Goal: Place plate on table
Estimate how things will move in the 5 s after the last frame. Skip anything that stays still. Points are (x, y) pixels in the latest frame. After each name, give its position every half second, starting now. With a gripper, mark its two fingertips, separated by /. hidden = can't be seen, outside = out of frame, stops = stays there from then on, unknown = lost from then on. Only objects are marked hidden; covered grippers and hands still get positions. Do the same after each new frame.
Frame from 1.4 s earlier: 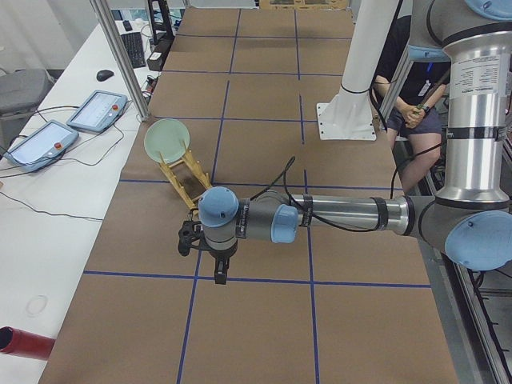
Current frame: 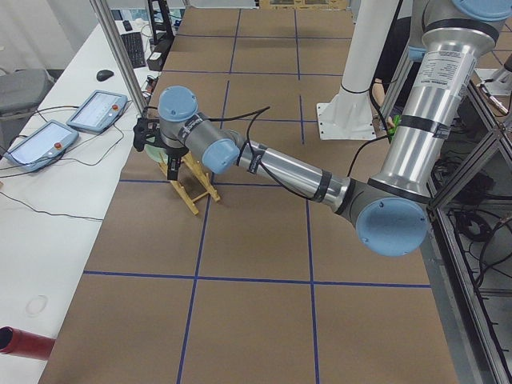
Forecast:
pale green plate: (166, 141) (166, 141) (166, 141) (166, 141) (166, 141) (167, 141) (168, 141) (168, 141) (164, 130) (160, 120) (184, 117)
robot gripper: (172, 180)/(174, 175) (175, 163)/(177, 158) (178, 145)/(179, 140) (179, 136)/(180, 132) (177, 135)/(179, 131) (176, 133)/(178, 130) (176, 132)/(177, 129) (175, 129)/(176, 127) (170, 118)/(172, 116) (165, 107)/(167, 104) (188, 102)/(190, 100)

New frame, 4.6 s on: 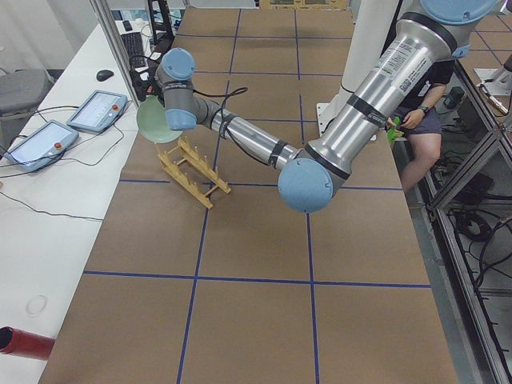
pale green plate: (160, 119) (187, 117) (214, 115) (230, 120) (238, 132) (242, 144) (243, 149) stops
robot gripper: (165, 106)/(166, 103) (191, 102)/(193, 100) (218, 99)/(219, 97) (236, 105)/(238, 103) (247, 120)/(248, 118) (251, 123)/(251, 119) (242, 126)/(241, 120) (223, 138)/(224, 133) (205, 150)/(207, 145) (205, 217)/(208, 211) (213, 277)/(215, 271)

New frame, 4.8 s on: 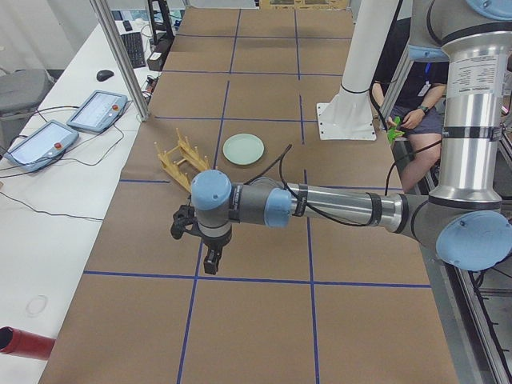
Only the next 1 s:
robot gripper: (210, 274)/(213, 267) (219, 285)/(221, 278) (227, 296)/(228, 289)

